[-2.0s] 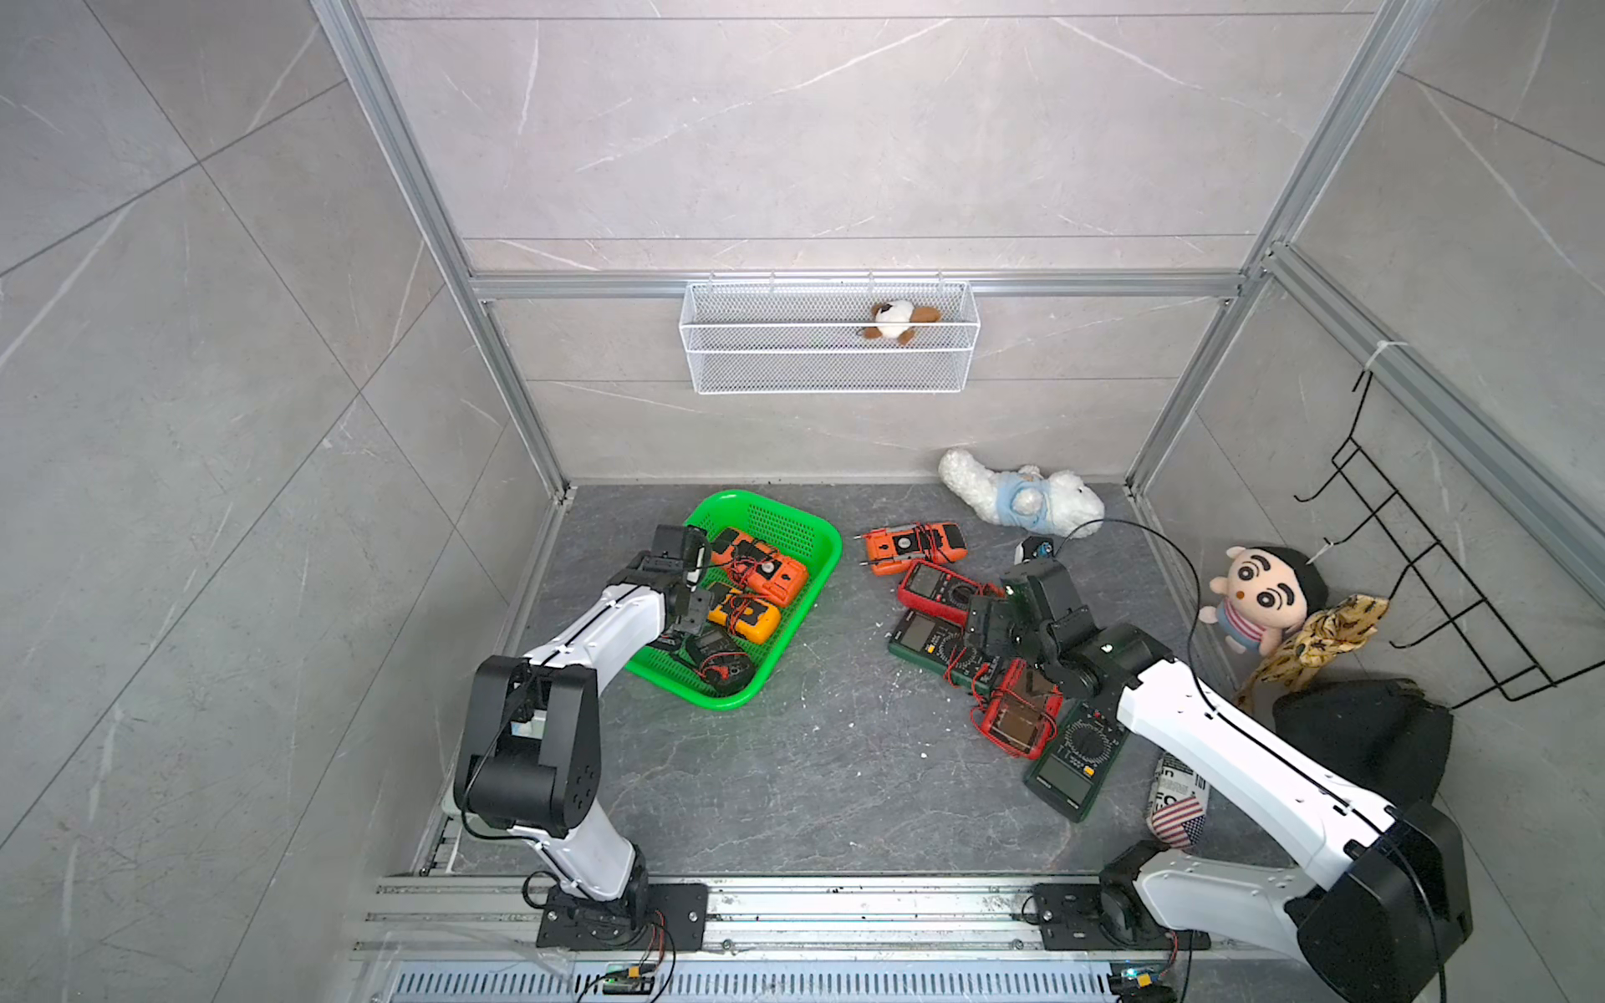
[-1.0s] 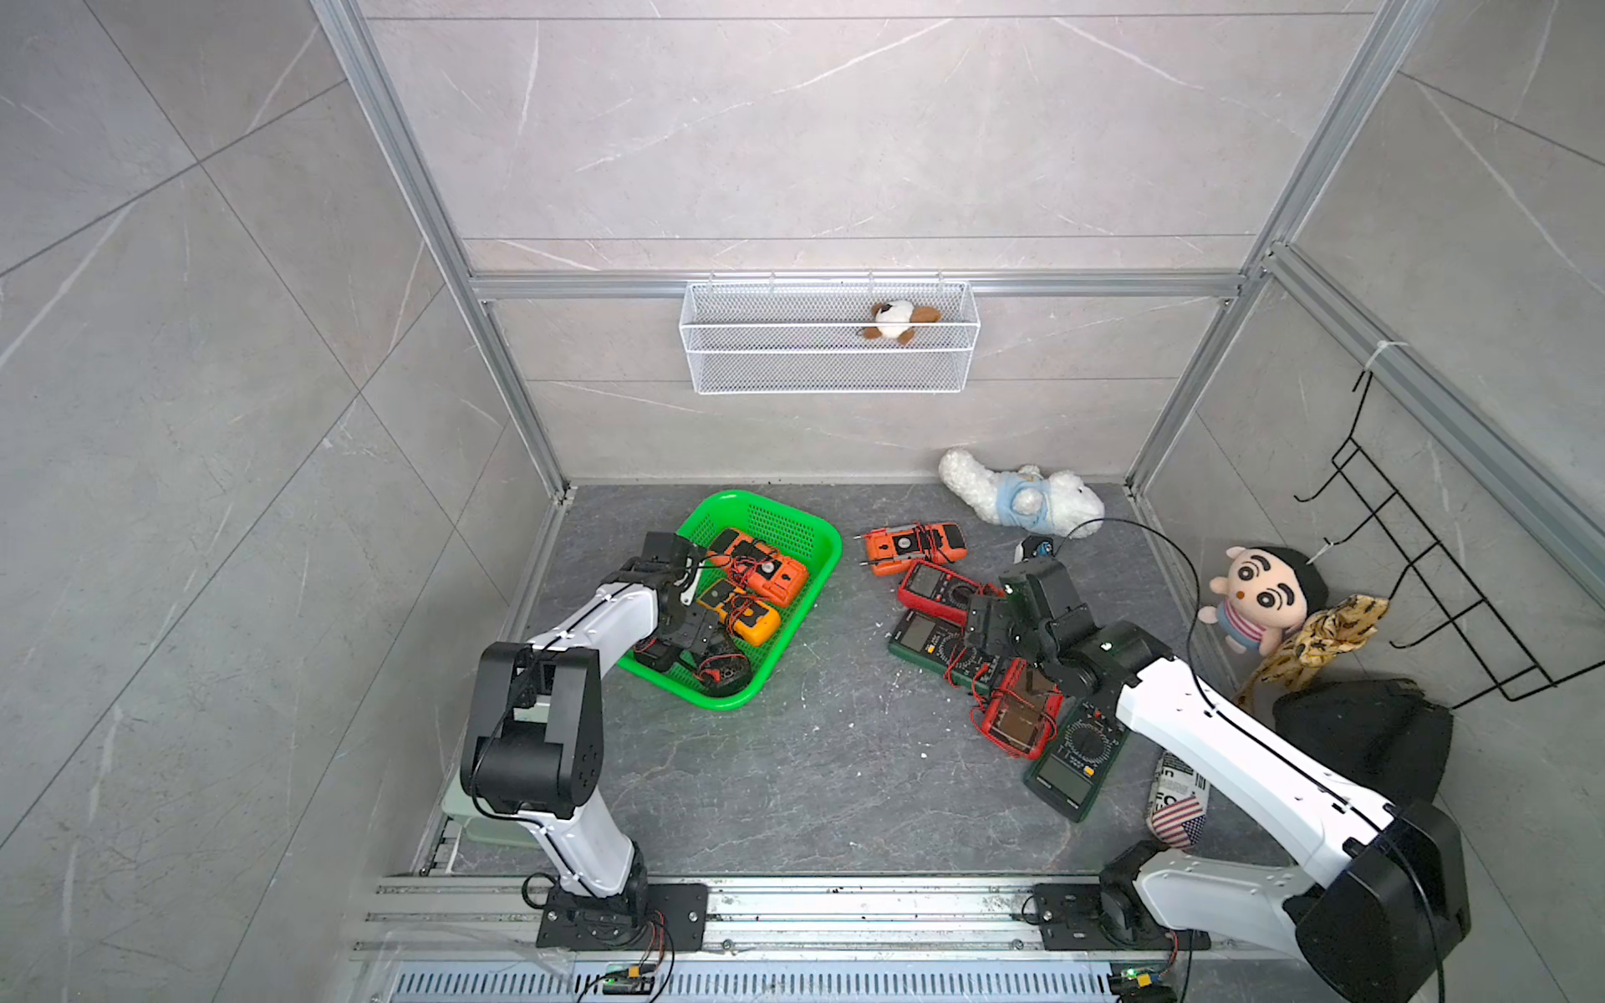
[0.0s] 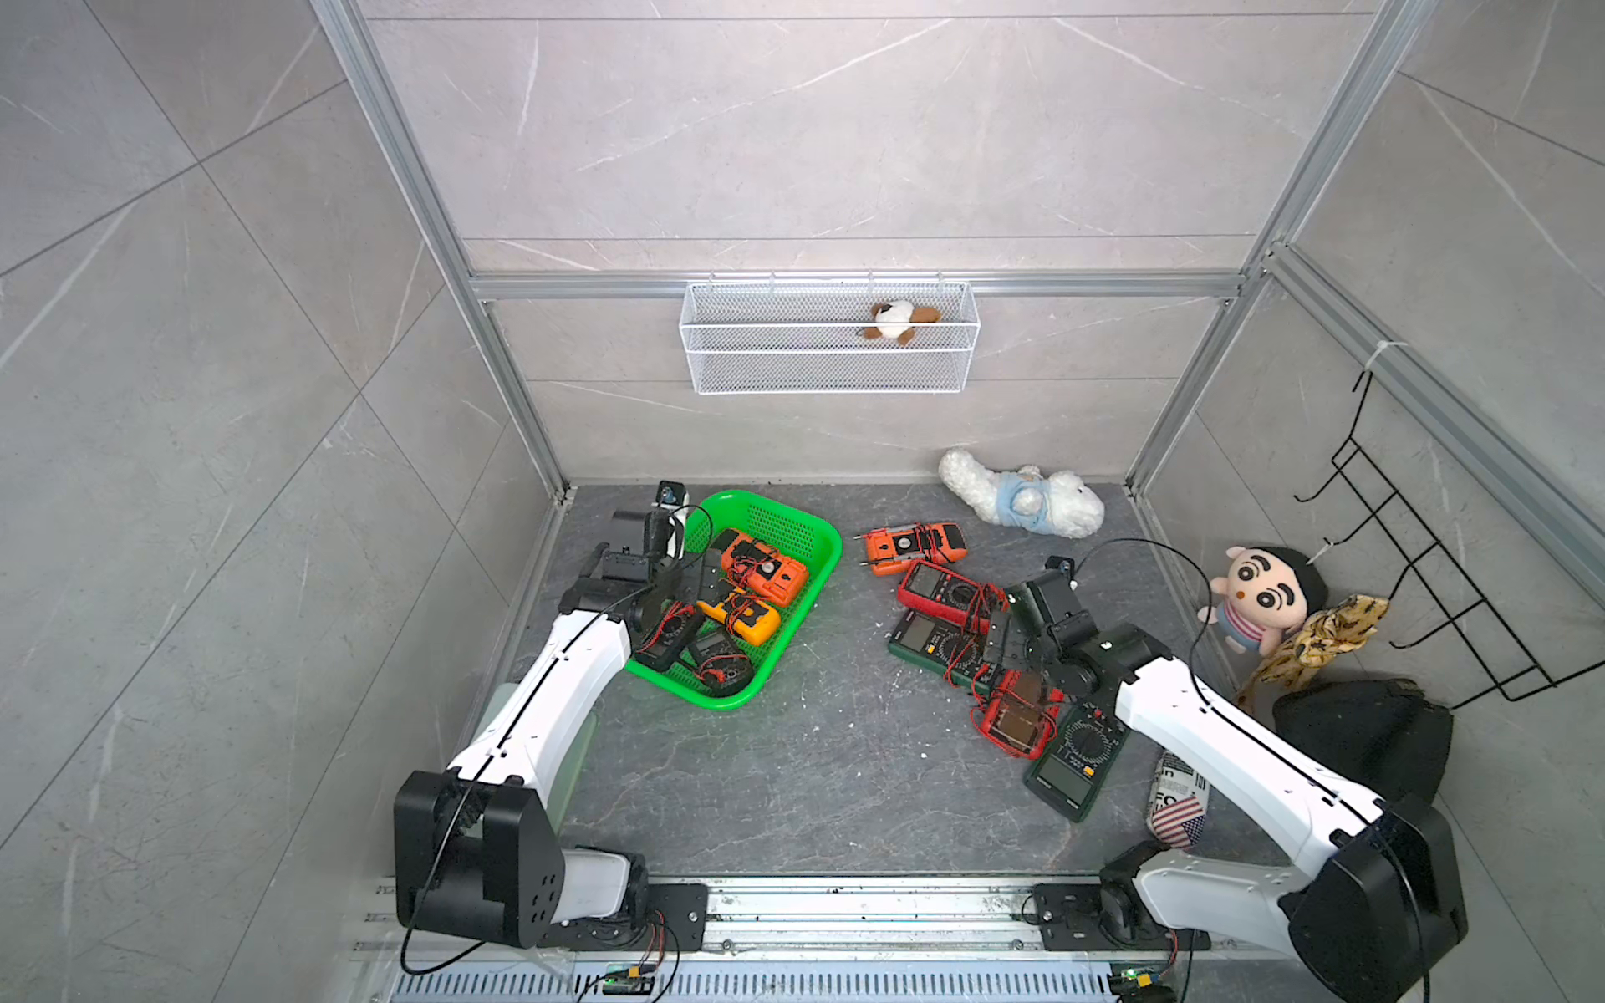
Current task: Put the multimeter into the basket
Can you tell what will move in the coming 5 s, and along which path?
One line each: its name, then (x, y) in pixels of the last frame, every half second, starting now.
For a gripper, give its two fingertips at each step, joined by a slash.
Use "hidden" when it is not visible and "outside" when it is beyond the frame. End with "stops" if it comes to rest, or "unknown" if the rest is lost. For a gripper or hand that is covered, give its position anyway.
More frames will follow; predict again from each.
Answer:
red multimeter with brown back: (1023, 700) (1023, 700) (1023, 700) (1023, 700) (1023, 700) (1021, 696) (1021, 671) (922, 604) (785, 571) (721, 593) (712, 629)
robot's left gripper: (650, 552)/(713, 562) (714, 538)/(779, 542) (747, 566)/(812, 563) (754, 581)/(817, 574) (756, 586)/(819, 579) (756, 586)/(818, 579) (742, 585)/(804, 572) (686, 603)/(747, 573) (593, 656)/(645, 602) (561, 673)/(610, 614) (562, 673)/(612, 614)
robot's right gripper: (998, 632)/(1067, 644) (1041, 678)/(1112, 705) (1028, 709)/(1094, 739) (1002, 682)/(1063, 711) (1001, 677)/(1060, 707) (999, 675)/(1053, 702) (998, 652)/(1056, 672) (897, 590)/(954, 585) (748, 574)/(794, 549) (685, 602)/(727, 569) (681, 639)/(720, 603)

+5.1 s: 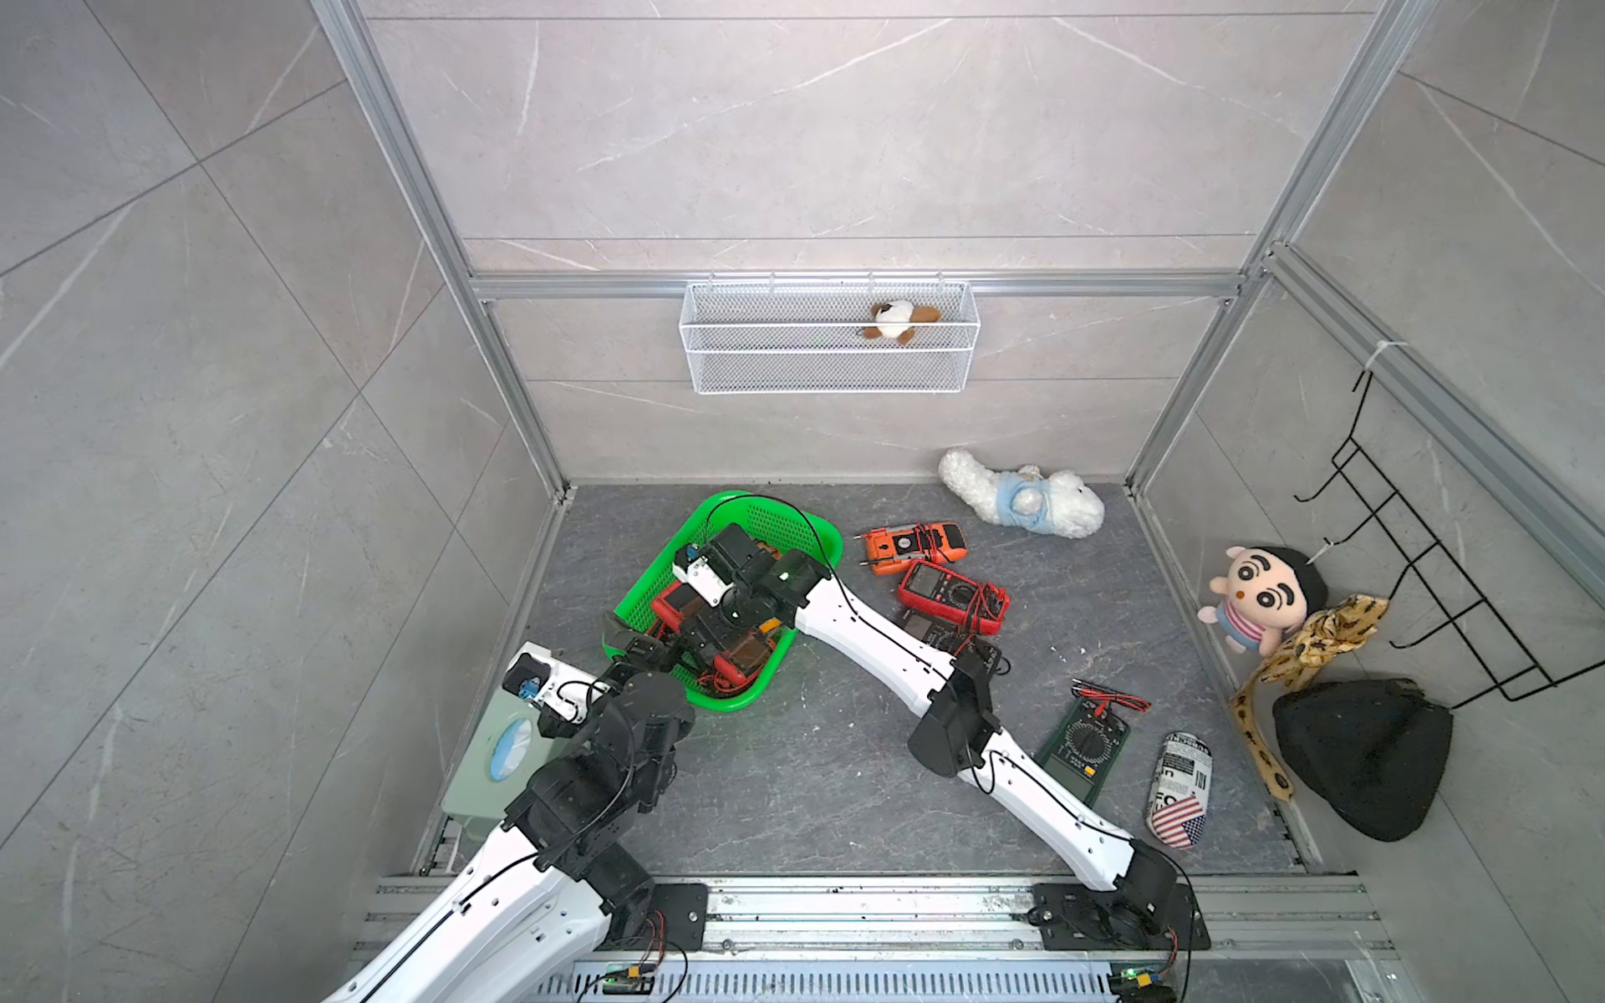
dark green multimeter with red probes: (1076, 760) (1076, 760) (1076, 760) (1076, 760) (1076, 760) (1076, 760) (1076, 760) (1076, 760) (1081, 762) (1101, 780) (1108, 780)
robot's left gripper: (562, 673)/(612, 614) (560, 672)/(613, 614) (566, 666)/(621, 609) (565, 658)/(621, 602) (607, 625)/(671, 582) (720, 588)/(782, 567) (837, 595)/(899, 593) (970, 653)/(1031, 677) (1033, 698)/(1090, 738) (1051, 711)/(1107, 758) (1074, 733)/(1131, 788)
robot's right gripper: (685, 643)/(724, 608) (686, 652)/(724, 615) (678, 666)/(717, 622) (694, 633)/(738, 593) (777, 568)/(831, 530) (881, 510)/(951, 472) (1053, 587)/(1145, 580) (1130, 662)/(1225, 684) (1154, 668)/(1249, 698) (1147, 667)/(1242, 695) (1131, 664)/(1225, 688)

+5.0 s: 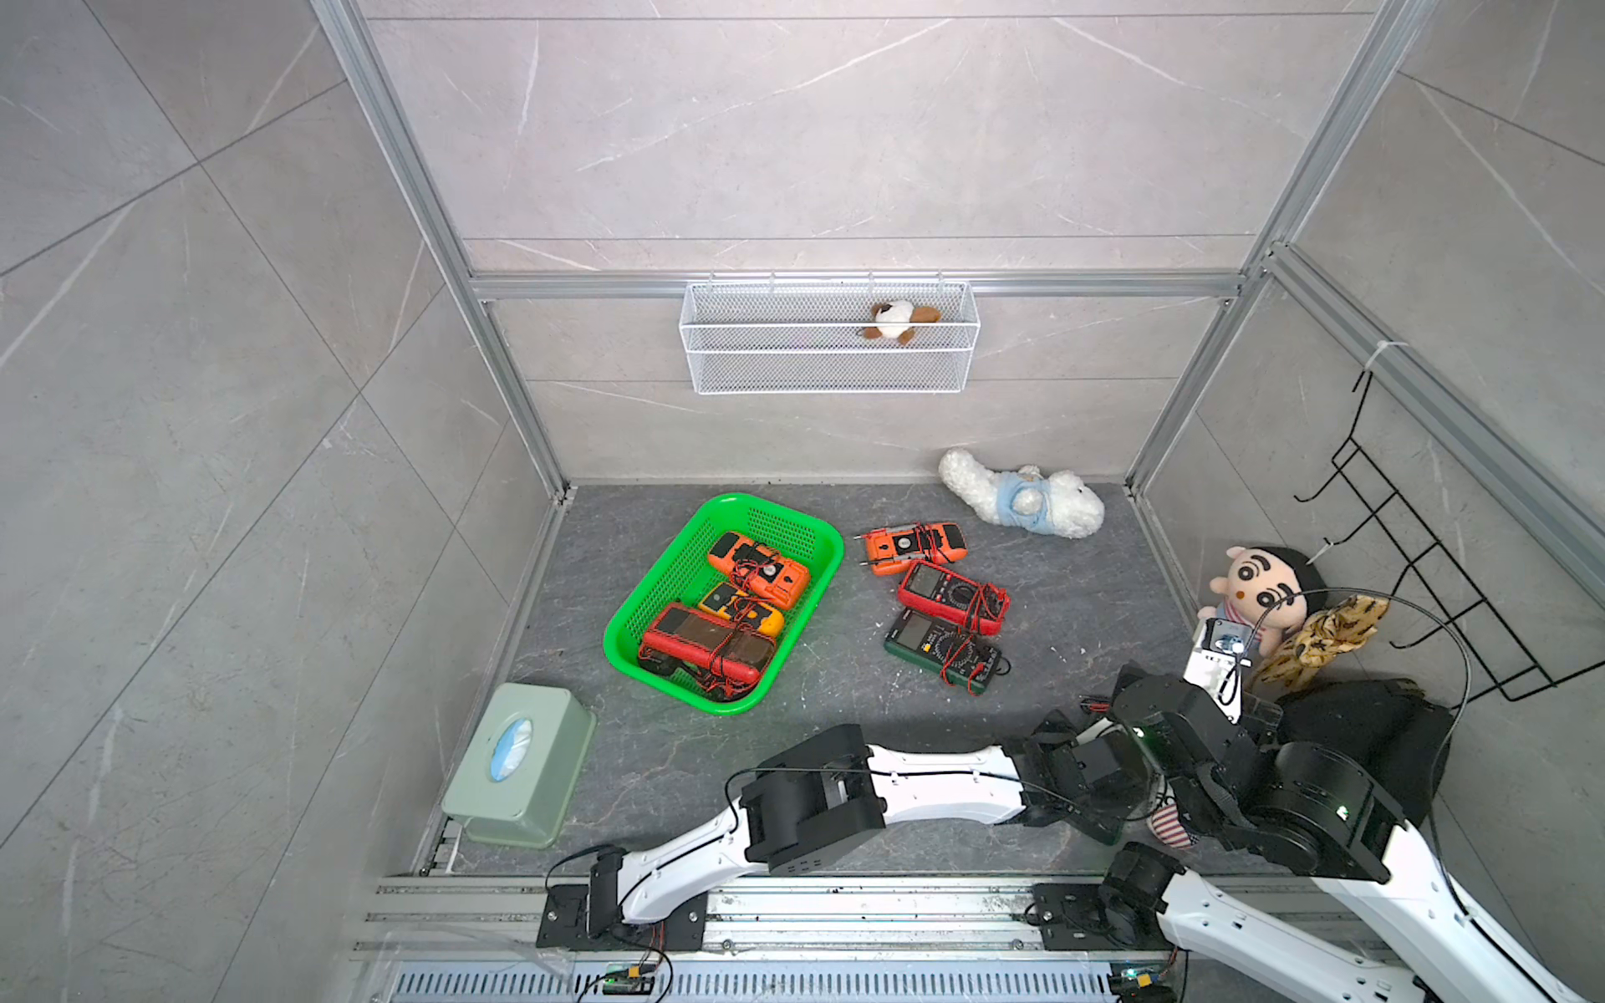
dark green multimeter with red probes: (1108, 780) (1103, 770) (1073, 740) (1048, 714) (1031, 710) (992, 701) (948, 646) (855, 575) (766, 543) (741, 564) (743, 583)
robot's left gripper: (1074, 733)/(1131, 788) (1079, 736)/(1131, 790) (1028, 708)/(1080, 753) (1008, 689)/(1061, 728) (1004, 694)/(1052, 729) (970, 704)/(1017, 743) (940, 656)/(996, 685) (832, 583)/(892, 579) (731, 564)/(780, 533) (718, 587)/(757, 550) (726, 610)/(759, 571)
robot's right gripper: (1131, 664)/(1225, 688) (1126, 664)/(1220, 686) (1119, 664)/(1212, 686) (1100, 662)/(1190, 680) (1095, 652)/(1186, 670) (1098, 635)/(1188, 656) (1063, 598)/(1154, 611) (998, 586)/(1076, 588) (959, 583)/(1024, 584) (951, 586)/(1015, 587) (948, 593)/(1011, 594)

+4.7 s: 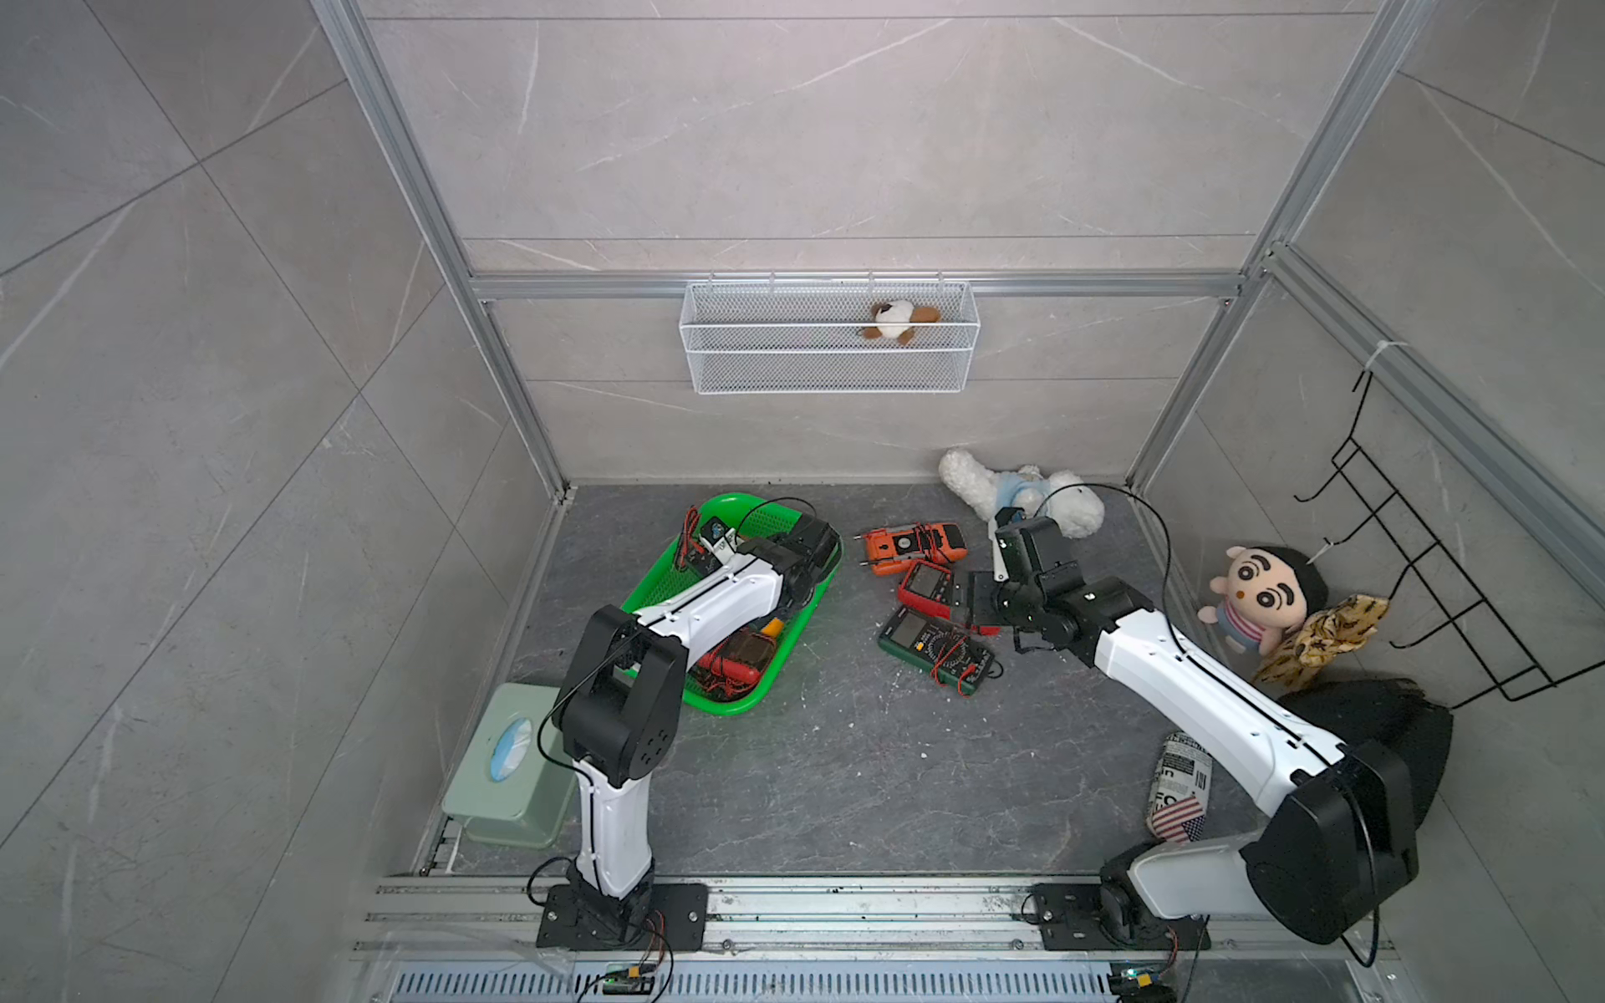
robot's left gripper: (720, 597)/(756, 560) (732, 616)/(763, 577) (729, 620)/(763, 574) (713, 626)/(750, 577) (676, 666)/(716, 614) (664, 674)/(705, 622) (667, 649)/(715, 601) (766, 610)/(826, 587) (770, 598)/(830, 579) (756, 597)/(817, 575) (733, 603)/(794, 579)
robot's right gripper: (949, 591)/(1012, 592) (948, 595)/(1010, 596) (946, 596)/(1008, 596) (949, 608)/(1011, 612) (958, 624)/(1017, 636) (965, 645)/(1016, 666) (961, 654)/(998, 680) (980, 633)/(1018, 662) (978, 602)/(1005, 630) (970, 584)/(994, 608) (969, 588)/(988, 607)

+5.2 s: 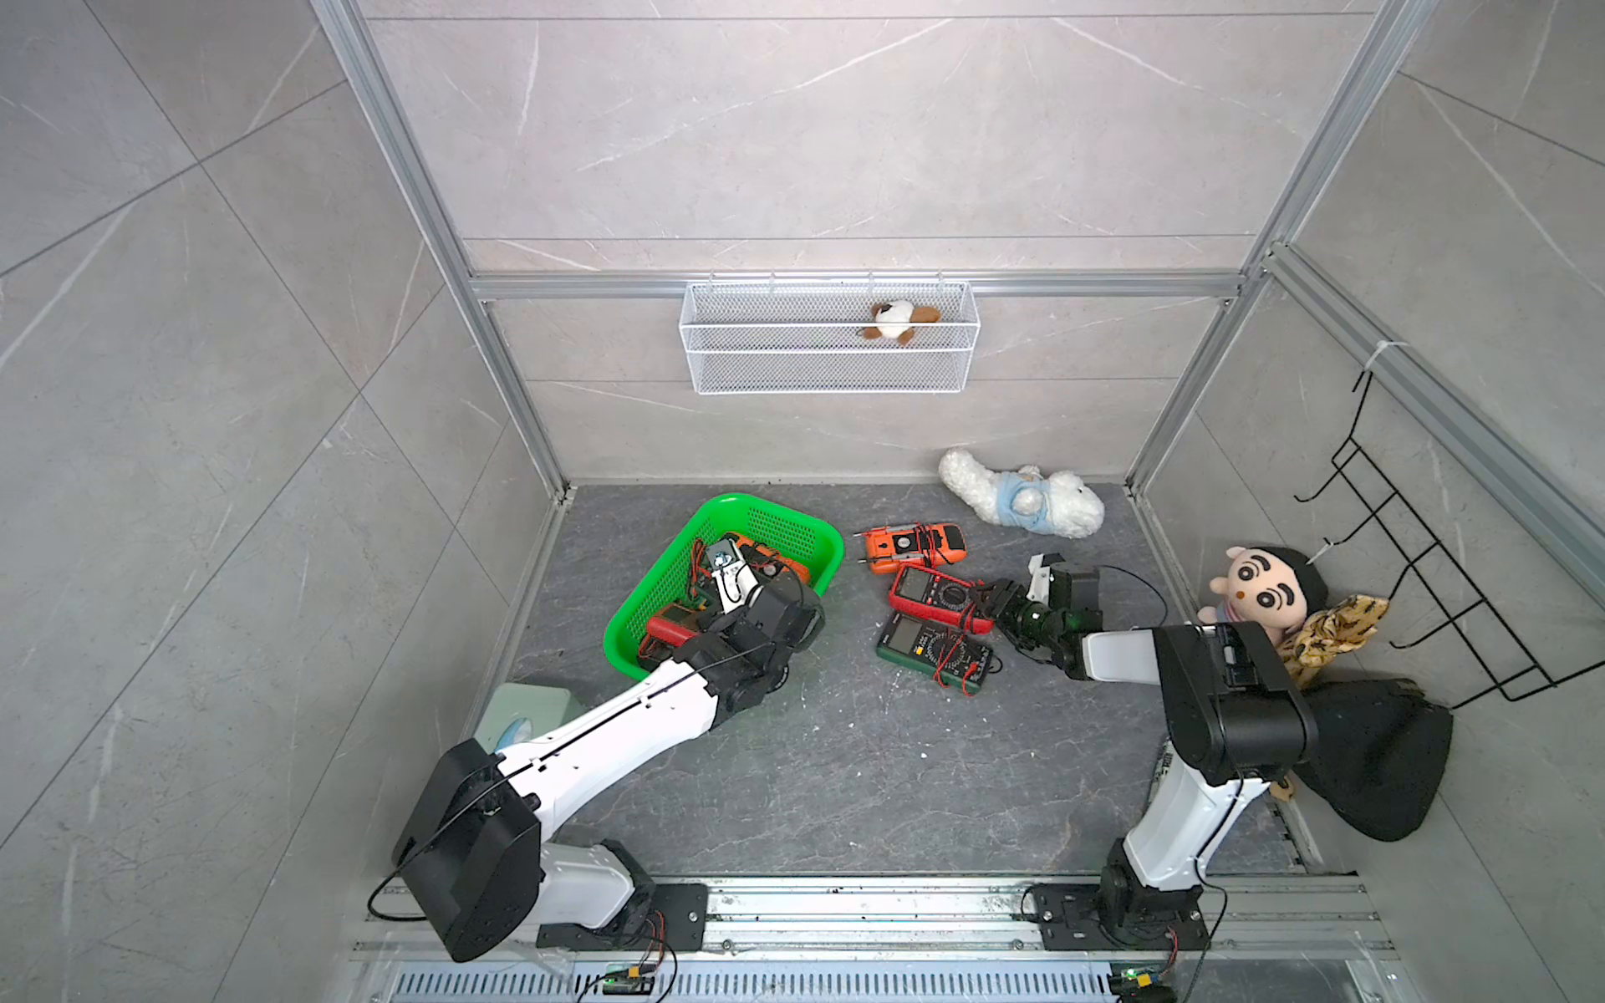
red multimeter with black dial: (943, 599) (953, 607) (924, 598) (877, 577) (821, 557) (782, 543) stops
robot's left gripper: (722, 604)/(783, 577) (704, 606)/(765, 576) (686, 612)/(746, 579) (652, 623)/(711, 586) (640, 630)/(697, 591) stops
robot's right gripper: (971, 592)/(990, 611) (984, 598)/(1002, 619) (977, 592)/(993, 614) (897, 545)/(917, 564) (828, 532)/(852, 548) (807, 528)/(833, 544) (790, 529)/(825, 548) (784, 533)/(833, 549) (784, 535)/(811, 538) (779, 559)/(798, 558) (773, 564)/(802, 561)

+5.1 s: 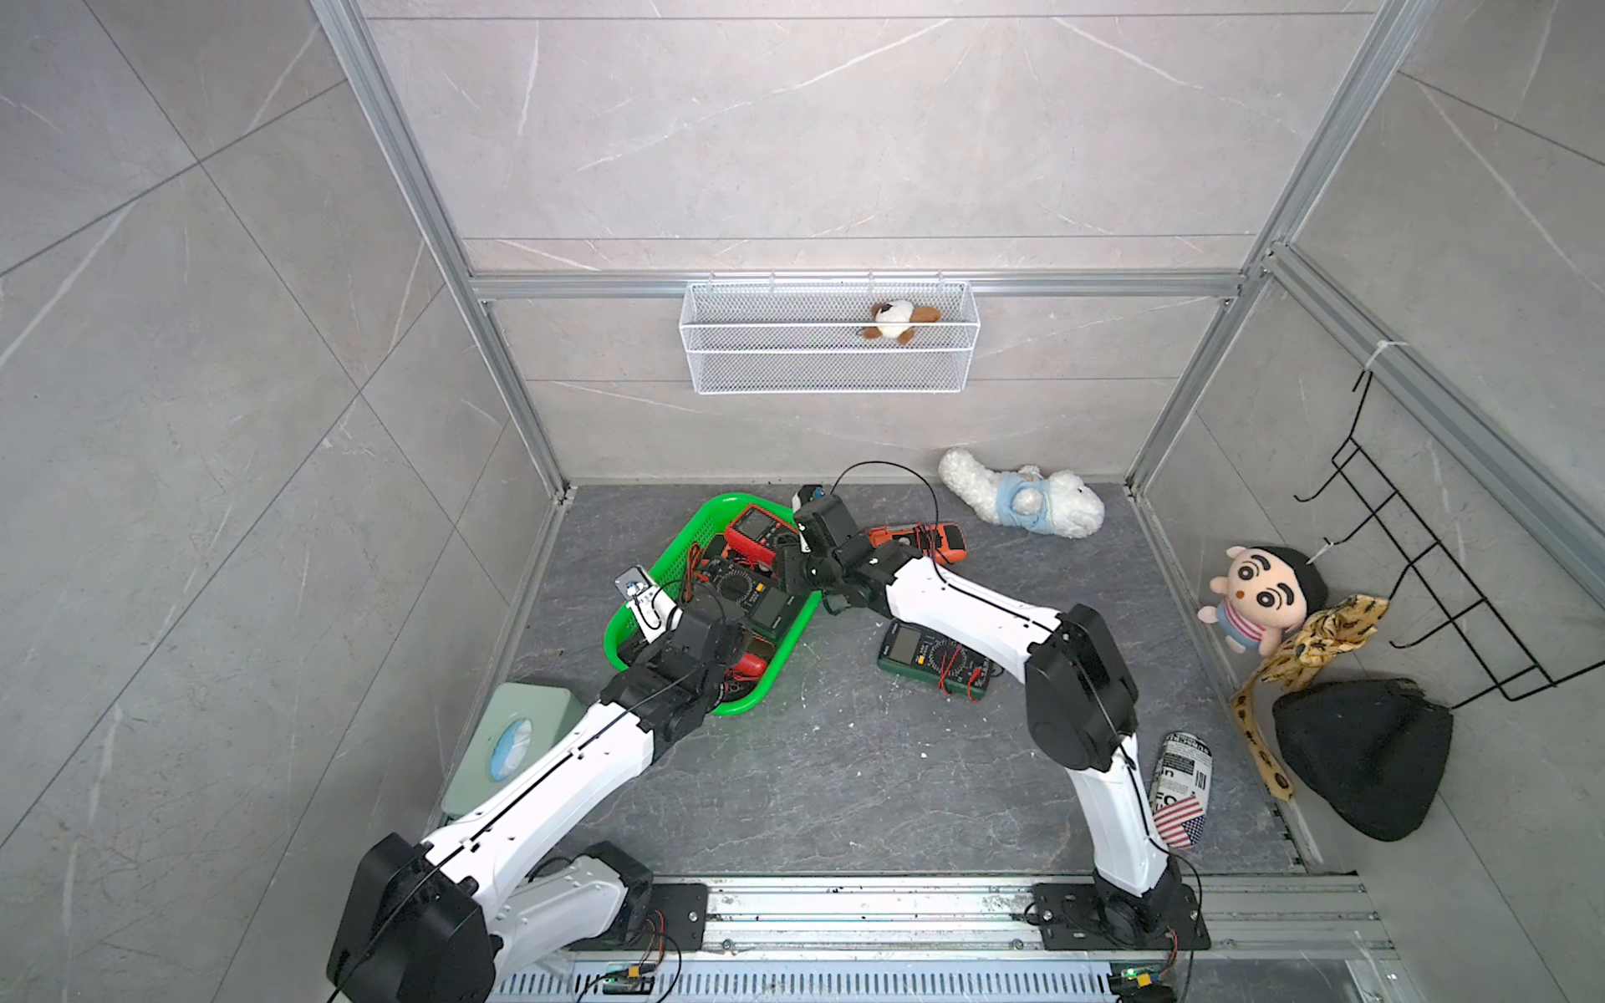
green multimeter wrapped in leads: (935, 659) (935, 659) (935, 661) (931, 671) (898, 686) (895, 687) (895, 687) (894, 688) (893, 690) (883, 675) (853, 612)
robot's left gripper: (641, 629)/(698, 590) (693, 627)/(754, 603) (790, 644)/(855, 645) (814, 653)/(872, 655) (818, 649)/(881, 645) (859, 665)/(920, 662) (859, 673)/(919, 666) (857, 682)/(916, 674) (863, 674)/(913, 677) (858, 663)/(909, 664) (804, 587)/(859, 567)
robot's right gripper: (773, 563)/(805, 559) (897, 578)/(940, 583) (940, 619)/(988, 629) (932, 668)/(974, 677) (901, 701)/(946, 705) (973, 672)/(1034, 683) (995, 669)/(1059, 684) (1000, 670)/(1065, 684) (999, 672)/(1065, 685) (1001, 664)/(1067, 674) (1001, 657)/(1068, 664)

